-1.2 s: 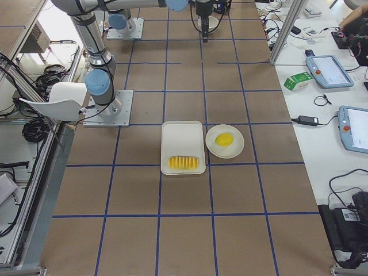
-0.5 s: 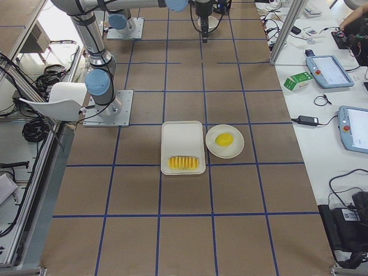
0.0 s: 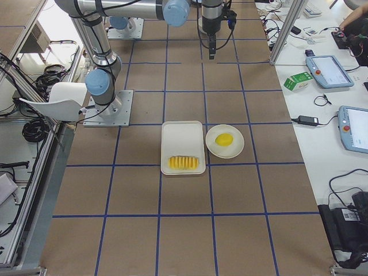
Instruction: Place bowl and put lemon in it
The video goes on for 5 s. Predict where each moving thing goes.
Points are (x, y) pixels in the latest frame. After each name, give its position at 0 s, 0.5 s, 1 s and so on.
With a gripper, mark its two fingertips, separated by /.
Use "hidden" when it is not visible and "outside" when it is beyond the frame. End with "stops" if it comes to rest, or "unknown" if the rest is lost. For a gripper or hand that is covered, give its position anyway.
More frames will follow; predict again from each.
white bowl: (208, 25) (208, 25) (209, 24) (211, 24) (213, 23) (215, 25) (217, 33) (212, 44) (206, 54) stops
yellow lemon: (224, 139) (224, 139) (224, 139) (224, 139) (224, 138) (221, 131) (213, 112) (211, 90) (210, 69) (209, 57) (209, 46)
right gripper: (212, 59)/(211, 54) (220, 96)/(219, 90) (225, 122)/(225, 115) (226, 130)/(225, 123) (227, 138)/(225, 131) (224, 135)/(222, 128) (216, 117)/(215, 110) (214, 95)/(214, 88) (212, 74)/(212, 66) (211, 61)/(211, 54) (210, 50)/(210, 43)
left gripper: outside outside outside outside outside (214, 21)/(214, 19) (215, 29)/(215, 26) (210, 39)/(210, 36) (205, 49)/(205, 46) outside outside

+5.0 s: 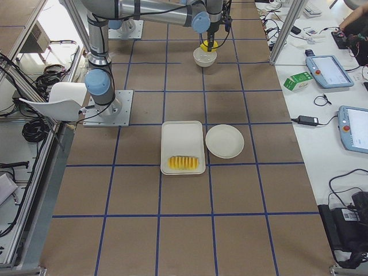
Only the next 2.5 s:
yellow lemon: (209, 46) (207, 50) (205, 54) (204, 57) stops
right gripper: (210, 49)/(210, 43) (208, 53)/(208, 48) (206, 57)/(206, 52) (204, 57)/(204, 51) (203, 52)/(203, 47) (201, 47)/(201, 42)

